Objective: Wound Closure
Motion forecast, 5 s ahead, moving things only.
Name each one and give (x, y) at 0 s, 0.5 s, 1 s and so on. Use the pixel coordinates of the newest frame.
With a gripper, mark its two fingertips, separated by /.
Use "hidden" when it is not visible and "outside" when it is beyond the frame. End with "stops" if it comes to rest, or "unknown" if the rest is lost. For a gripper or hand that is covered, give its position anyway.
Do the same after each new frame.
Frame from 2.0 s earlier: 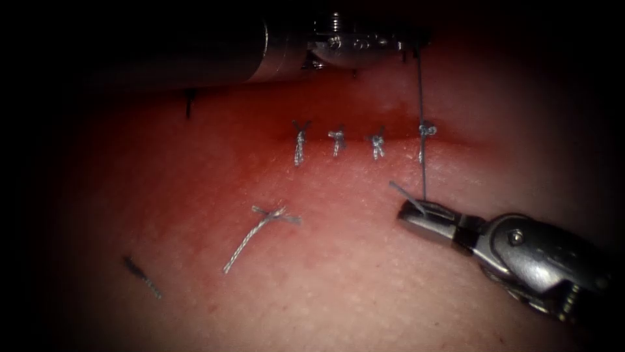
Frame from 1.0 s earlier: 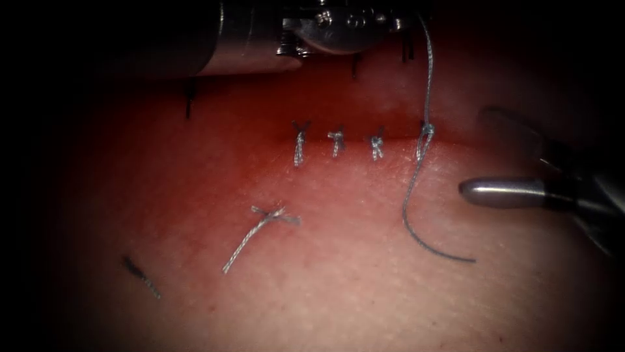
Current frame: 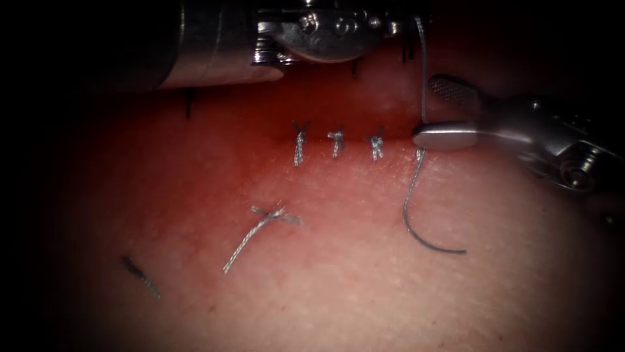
long suture thread: (423, 66) (430, 68) (436, 69) (416, 79) (287, 121) (202, 153) (181, 170) (160, 187) (107, 165) (83, 152) (83, 152)
left gripper: (432, 10)/(432, 20) (438, 17)/(438, 28) (445, 25)/(445, 36) (423, 48)/(423, 59) (288, 130)/(289, 142) (207, 179)/(209, 193) outside outside outside outside (372, 197)/(406, 330)
right gripper: (431, 84)/(413, 136) (407, 84)/(394, 121) (383, 84)/(375, 105) (375, 87)/(371, 101) (432, 101)/(422, 141) (470, 110)/(457, 167) (482, 112)/(469, 172) (494, 113)/(482, 176) (497, 112)/(486, 176) (493, 113)/(483, 177) (487, 116)/(477, 181)

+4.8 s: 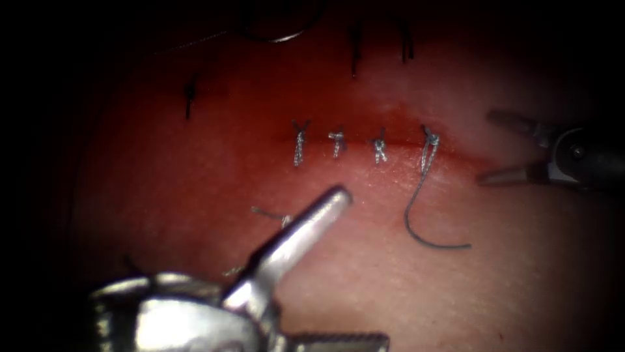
short suture tail piece: (423, 228) (423, 228) (421, 228) (408, 218) (423, 207) (430, 212) (430, 219) (430, 227) (405, 223) (281, 177) (218, 166)
left gripper: (346, 193)/(388, 342) (412, 205)/(433, 313) (465, 218)/(468, 281) (457, 221)/(458, 234) (470, 208)/(471, 221) (477, 217)/(478, 230) (484, 228)/(485, 242) (492, 239)/(493, 253) (471, 237)/(473, 252) (337, 185)/(339, 200) (254, 151)/(257, 190)
right gripper: (488, 115)/(478, 180) (485, 118)/(476, 182) (481, 121)/(472, 184) (480, 130)/(471, 195) (429, 150)/(431, 213) (396, 136)/(389, 201) (384, 131)/(376, 180) (375, 131)/(371, 158) (380, 127)/(376, 143) (440, 110)/(425, 159) (472, 104)/(451, 172)

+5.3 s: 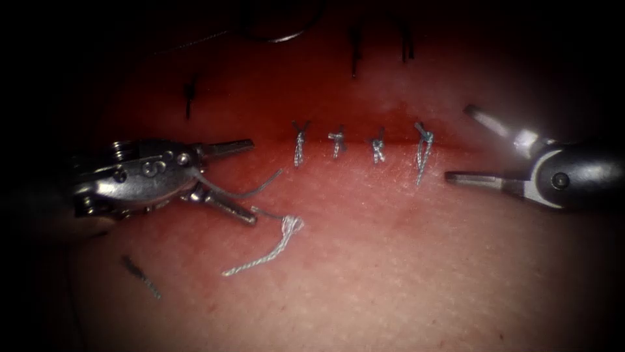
curved suture needle: (283, 29) (283, 29) (283, 29) (283, 29) (283, 29) (284, 28) (291, 20) (279, 31) (293, 45) (360, 138) (408, 209)
long suture thread: (83, 152) (83, 152) (83, 152) (83, 152) (83, 152) (85, 150) (93, 142) (83, 142) (83, 127) (140, 90) (171, 78)
short suture tail piece: (234, 192) (220, 198) (220, 198) (220, 198) (220, 198) (220, 198) (220, 198) (220, 198) (220, 198) hidden hidden
left gripper: (252, 145)/(255, 221) (170, 146)/(164, 227) (168, 68)/(180, 139) (221, 25)/(230, 65) (269, 10)/(278, 37) (308, 13)/(318, 37) (325, 12)/(327, 22) (312, 31)/(314, 40) (325, 58)/(327, 68) (393, 147)/(394, 161) (432, 222)/(429, 238)
right gripper: (467, 109)/(446, 177) (464, 112)/(443, 181) (459, 113)/(437, 182) (454, 117)/(433, 185) (451, 119)/(430, 187) (448, 121)/(428, 189) (444, 123)/(424, 192) (459, 119)/(438, 189) (490, 118)/(476, 188) (469, 112)/(469, 167) (405, 114)/(418, 149)

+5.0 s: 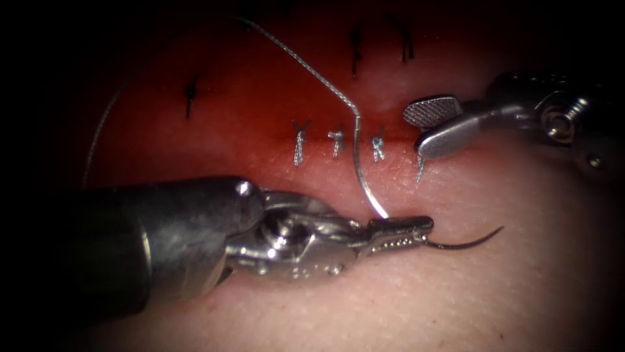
curved suture needle: (408, 209) (410, 213) (414, 217) (405, 201) (396, 186) (385, 171) (384, 163) (371, 144) (372, 144) (375, 147) (373, 149)
long suture thread: (171, 78) (171, 78) (174, 82) (187, 85) (200, 88) (199, 90) (202, 92) (205, 98) (211, 101) (217, 103) (219, 106)
left gripper: (432, 222)/(429, 238) (433, 228)/(429, 243) (437, 235)/(434, 251) (432, 201)/(426, 247) (427, 168)/(419, 242) (423, 199)/(420, 225) (419, 205)/(416, 223) (403, 198)/(400, 219) (405, 200)/(403, 223) (409, 205)/(407, 227) (408, 206)/(406, 228)
right gripper: (405, 114)/(418, 149) (363, 130)/(388, 159) (334, 144)/(339, 154) (344, 124)/(345, 134) (353, 104)/(351, 113) (351, 87)/(348, 98) (349, 72)/(351, 106) (353, 86)/(365, 118) (345, 95)/(362, 119) (340, 111)/(356, 132) (332, 117)/(336, 127)

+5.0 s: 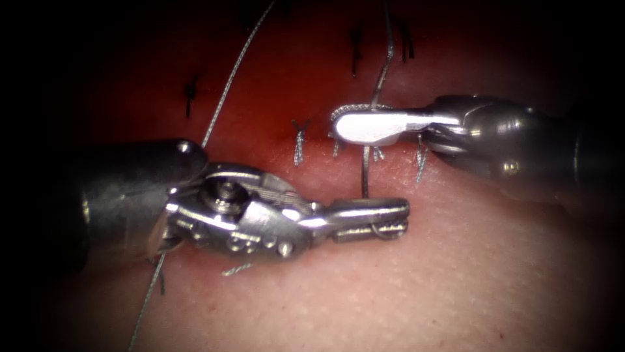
curved suture needle: (373, 149) (391, 152) (453, 122) (462, 104) (472, 86) (478, 80) (468, 103) (461, 132) (463, 136) (467, 111) (464, 102)
long suture thread: (219, 106) (239, 110) (239, 106) (240, 104) (240, 102) (230, 106) (227, 106) stops
left gripper: (408, 206)/(406, 228) (381, 144)/(395, 264) (422, 191)/(422, 216) (434, 185)/(434, 204) (445, 180)/(446, 192) (448, 182)/(449, 194) (447, 183)/(449, 196) (450, 183)/(451, 196) (449, 188)/(450, 199) (440, 201)/(441, 211) (438, 204)/(439, 214)
right gripper: (332, 117)/(336, 127) (357, 120)/(358, 126) (429, 62)/(429, 73) (452, 47)/(448, 61) (475, 31)/(468, 49) (472, 30)/(464, 47) (456, 54)/(450, 73) (443, 85)/(439, 104) (439, 95)/(437, 114) (442, 78)/(440, 98) (446, 52)/(443, 72)

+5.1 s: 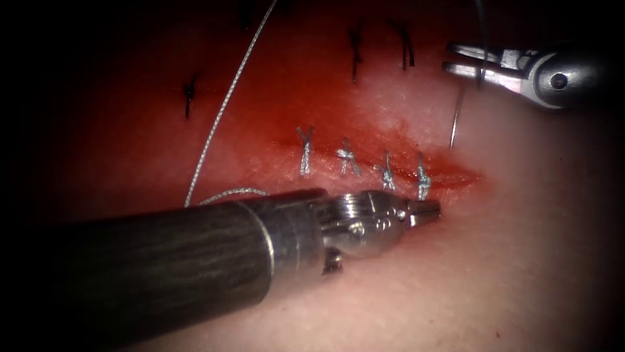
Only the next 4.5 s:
curved suture needle: (463, 101) (454, 123) (452, 112) (450, 160) (448, 179) (448, 174) (457, 136) (461, 132) (457, 133) (452, 135)
long suture thread: (224, 106) (223, 106) (223, 106) (252, 99) (271, 98) (287, 91) (294, 74) (288, 80) (285, 83) (281, 86)
left gripper: (438, 204)/(439, 214) (436, 206)/(437, 217) (436, 207)/(437, 218) (432, 208)/(433, 218) (429, 210)/(429, 222) (406, 181)/(411, 201) (377, 113)/(385, 179) (440, 157)/(432, 232) (457, 166)/(454, 193) (459, 170)/(458, 186)
right gripper: (447, 46)/(443, 66) (432, 76)/(430, 97) (428, 63)/(426, 81) (421, 121)/(422, 134) (428, 137)/(439, 159) (449, 131)/(469, 164) (495, 110)/(516, 150) (509, 113)/(525, 162) (506, 114)/(522, 164) (506, 113)/(521, 166)

